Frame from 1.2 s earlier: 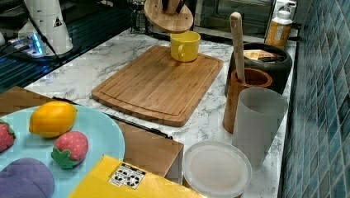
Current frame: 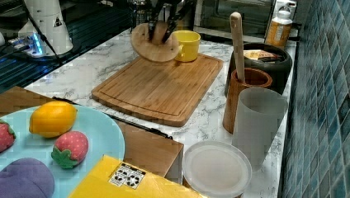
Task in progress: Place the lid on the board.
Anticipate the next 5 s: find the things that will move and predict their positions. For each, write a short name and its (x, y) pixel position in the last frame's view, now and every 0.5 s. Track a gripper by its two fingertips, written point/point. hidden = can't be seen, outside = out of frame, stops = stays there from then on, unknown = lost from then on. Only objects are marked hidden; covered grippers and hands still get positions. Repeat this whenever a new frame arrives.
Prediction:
round wooden lid with handle: (155, 42) (126, 55) (127, 65) (136, 73) (142, 83) (144, 92) stops
black robot gripper: (150, 40)/(163, 43) (120, 52)/(134, 57) (121, 62)/(135, 66) (129, 71)/(144, 74) (134, 78)/(153, 81) (132, 80)/(160, 85) (133, 74)/(165, 79) (135, 70)/(170, 75) stops

